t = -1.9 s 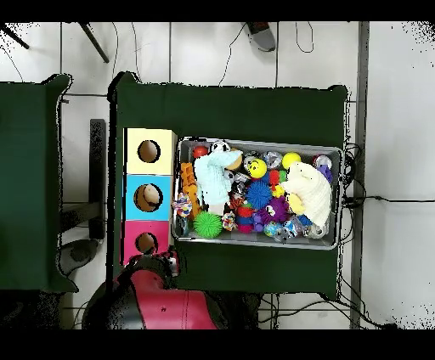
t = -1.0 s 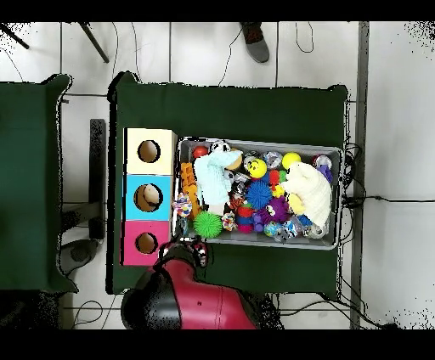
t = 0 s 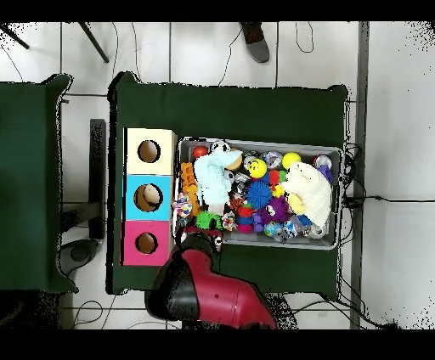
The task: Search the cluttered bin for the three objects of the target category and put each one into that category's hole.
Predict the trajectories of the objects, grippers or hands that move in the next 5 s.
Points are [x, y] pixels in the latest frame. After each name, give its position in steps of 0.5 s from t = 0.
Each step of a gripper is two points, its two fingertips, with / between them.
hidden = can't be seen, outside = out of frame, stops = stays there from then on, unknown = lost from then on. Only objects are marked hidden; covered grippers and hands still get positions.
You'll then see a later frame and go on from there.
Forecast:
gripper: [202, 217]/[216, 218] [198, 211]/[212, 214] [191, 210]/[205, 213] [187, 213]/[201, 216] [186, 214]/[199, 217] [183, 214]/[196, 217] [181, 213]/[194, 217] [182, 210]/[195, 214] [183, 212]/[196, 216] [182, 205]/[195, 208] [182, 201]/[195, 204]

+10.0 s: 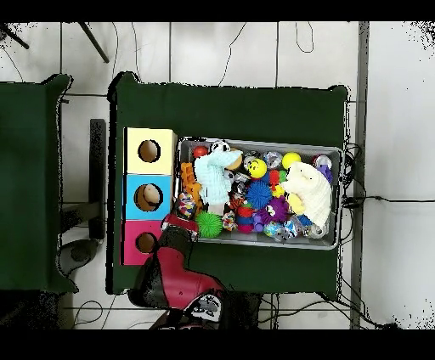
gripper: [184, 201]/[197, 204] [184, 199]/[197, 202] [184, 198]/[197, 201] [186, 197]/[199, 201] [214, 199]/[226, 207] [221, 206]/[231, 215] [203, 217]/[213, 225] [189, 215]/[200, 221] [191, 207]/[203, 213] [188, 206]/[200, 212] [185, 206]/[197, 211]

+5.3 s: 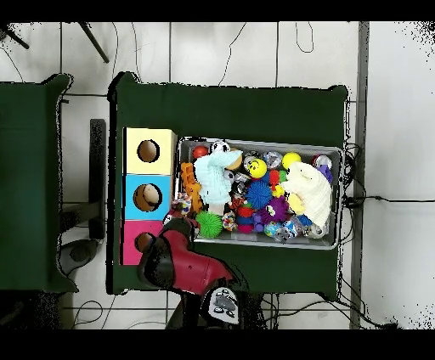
gripper: [185, 206]/[197, 211] [192, 205]/[192, 205] [192, 203]/[196, 205] [189, 200]/[201, 206] [188, 200]/[200, 205] [194, 202]/[194, 202] [193, 203]/[193, 203] [187, 203]/[187, 203] [182, 206]/[183, 206] [179, 206]/[191, 211] [179, 207]/[191, 212]

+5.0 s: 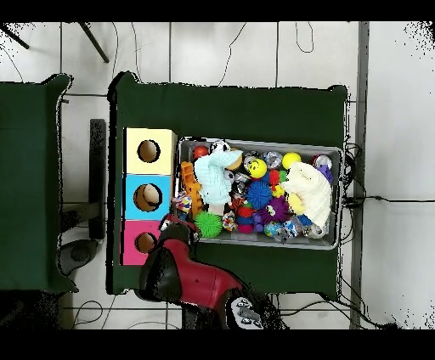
polka-dot cone toy: [181, 202] [182, 202] [182, 202] [182, 202] [183, 200] [183, 200] [182, 199] [183, 197] [184, 195] [184, 193] [181, 187]
gripper: [179, 207]/[191, 212] [181, 208]/[194, 213] [182, 215]/[194, 220] [184, 210]/[196, 215] [185, 209]/[197, 215] [185, 208]/[196, 214] [185, 205]/[196, 212] [192, 204]/[192, 204] [193, 203]/[193, 203] [193, 200]/[193, 200] [190, 193]/[190, 193]

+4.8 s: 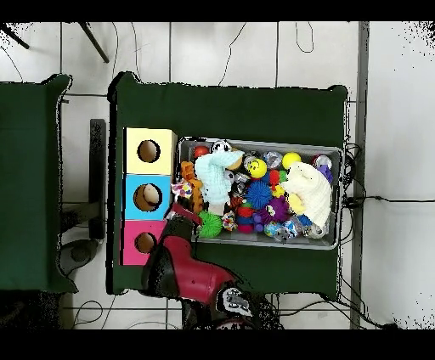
polka-dot cone toy: [182, 190] [179, 184] [175, 179] [164, 180] [157, 183] [150, 185] [149, 184] [147, 176] [142, 170] [135, 161] [130, 154]
gripper: [191, 195]/[191, 195] [188, 190]/[188, 190] [183, 186]/[183, 186] [175, 187]/[175, 187] [170, 192]/[170, 192] [162, 193]/[162, 193] [160, 192]/[160, 192] [159, 184]/[159, 184] [154, 179]/[154, 179] [145, 169]/[145, 169] [144, 163]/[144, 163]

